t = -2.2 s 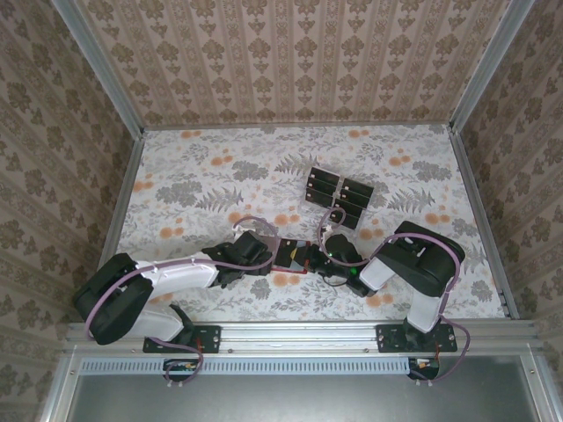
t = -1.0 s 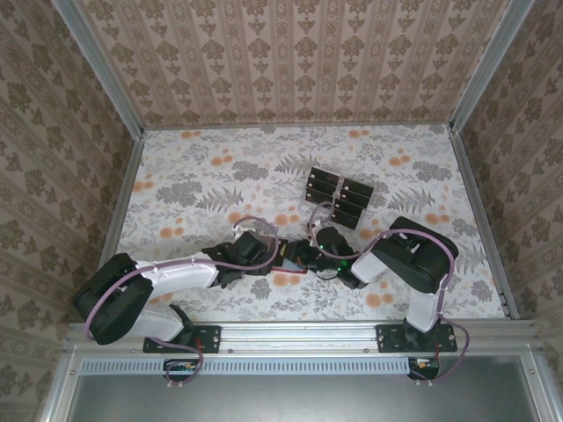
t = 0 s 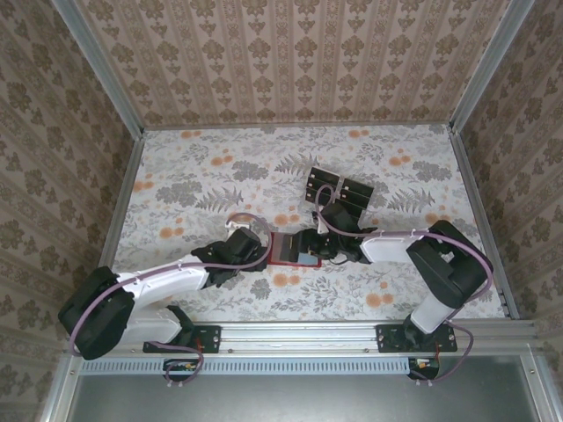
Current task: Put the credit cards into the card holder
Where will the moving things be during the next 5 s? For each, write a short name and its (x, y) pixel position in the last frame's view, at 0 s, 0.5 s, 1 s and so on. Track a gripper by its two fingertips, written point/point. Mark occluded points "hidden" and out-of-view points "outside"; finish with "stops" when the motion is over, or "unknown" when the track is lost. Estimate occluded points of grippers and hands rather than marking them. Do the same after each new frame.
black credit card: (294, 248) (291, 249) (289, 248) (286, 248) (285, 248) (285, 248) (284, 248) stops
robot's right gripper: (292, 245)/(304, 249) (301, 246)/(309, 247) (298, 246)/(303, 247) (295, 246)/(297, 247) (286, 247)/(287, 247) (289, 244)/(290, 245) (294, 246)/(295, 246) (290, 247)/(290, 247) (285, 246)/(286, 246) (292, 249)/(292, 249) (291, 250)/(291, 250)

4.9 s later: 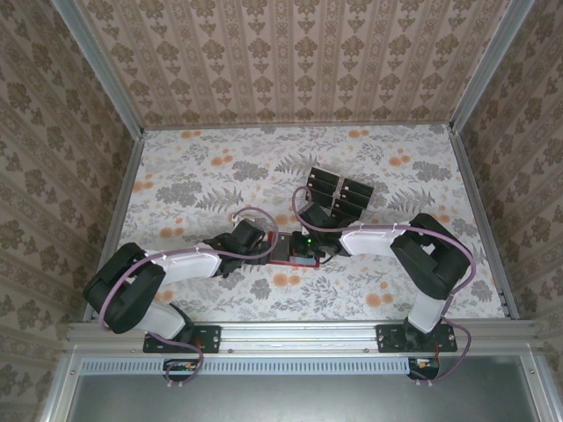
robot's left gripper: (233, 245)/(263, 248) (233, 245)/(263, 248) (231, 244)/(261, 246) (225, 242)/(256, 243) (232, 245)/(262, 247) (234, 244)/(265, 246) (239, 245)/(269, 249) (252, 247)/(281, 253) (260, 245)/(288, 253) stops
robot's right gripper: (291, 250)/(291, 250) (289, 250)/(289, 250) (286, 240)/(295, 241) (296, 242)/(308, 242) (294, 241)/(309, 239) (293, 243)/(308, 242) (285, 241)/(299, 242) (283, 238)/(297, 242) stops

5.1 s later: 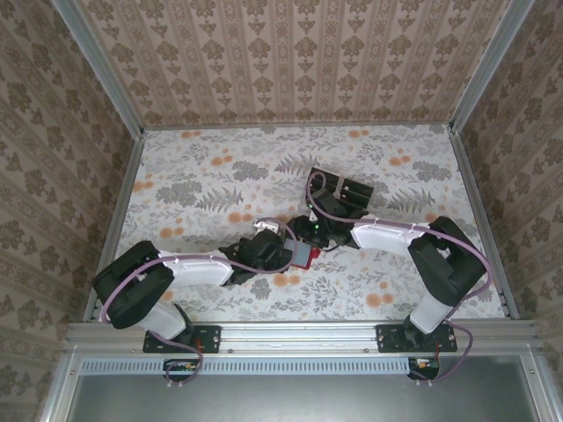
robot's left gripper: (256, 245)/(284, 253) (254, 246)/(283, 254) (254, 246)/(283, 254) (254, 246)/(283, 254) (254, 246)/(283, 254) (254, 244)/(283, 252) (242, 237)/(272, 241) (227, 240)/(258, 242) stops
robot's right gripper: (288, 233)/(301, 238) (293, 237)/(307, 241) (294, 240)/(308, 245) (291, 238)/(304, 242) (291, 238)/(304, 242) (288, 237)/(301, 241) (276, 229)/(289, 233) (263, 228)/(277, 232) (270, 240)/(283, 242) (274, 255)/(287, 254) (280, 253)/(293, 250)

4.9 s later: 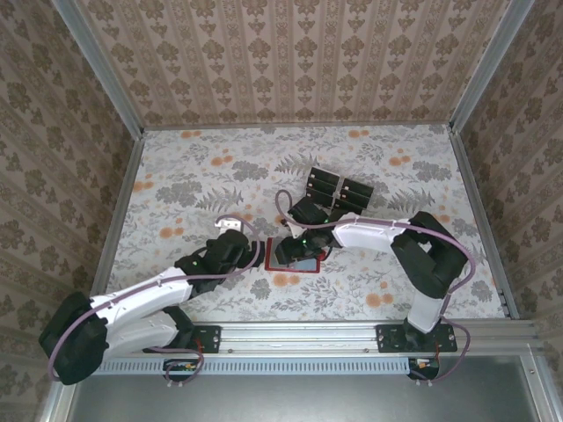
black credit card: (344, 219) (344, 219) (344, 219) (344, 219) (344, 219) (344, 219) (344, 219) (344, 219) (340, 218) (334, 217) (328, 216)
robot's right gripper: (280, 259)/(293, 256) (314, 198)/(330, 195) (333, 210)/(344, 202) (337, 212)/(345, 206) (339, 214)/(346, 208) (342, 217)/(347, 213) (342, 219)/(348, 213) (343, 218)/(348, 213) (344, 216)/(347, 213) (344, 217)/(344, 217) (338, 209)/(338, 209)

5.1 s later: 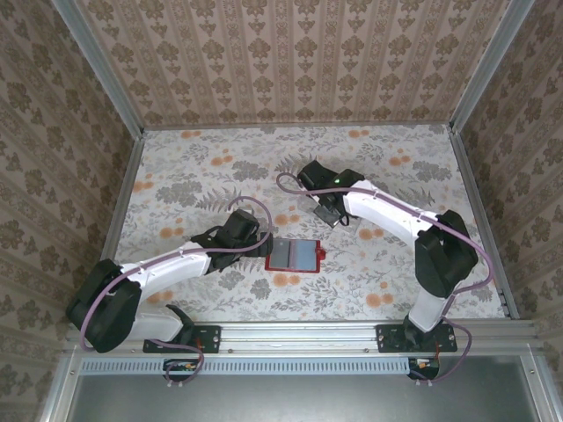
black credit card: (327, 215) (319, 224) (311, 232) (304, 240) (303, 241) (303, 242) (303, 243) (303, 245) stops
robot's left gripper: (236, 238)/(265, 240) (236, 238)/(265, 240) (234, 240)/(264, 242) (236, 243)/(266, 245) (240, 249)/(269, 255) (238, 250)/(268, 256) (236, 250)/(266, 257) (236, 251)/(266, 257) (235, 251)/(265, 257) (235, 251)/(265, 257) (236, 245)/(267, 251)
robot's right gripper: (337, 208)/(337, 208) (326, 212)/(326, 212) (313, 228)/(313, 228) (311, 241)/(311, 241) (311, 243)/(311, 243) (310, 244)/(310, 244) (310, 244)/(310, 244) (310, 248)/(310, 248) stops

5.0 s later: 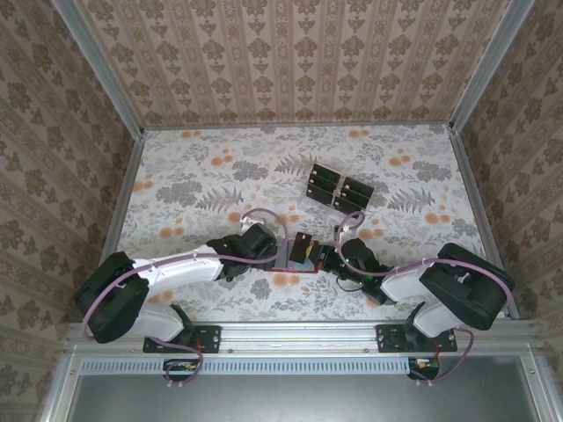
robot's right gripper: (308, 250)/(308, 250) (308, 251)/(308, 251) (308, 251)/(308, 251) (307, 253)/(307, 253) (306, 251)/(306, 251) (305, 252)/(305, 252) (304, 255)/(304, 255) (302, 258)/(302, 258) stops

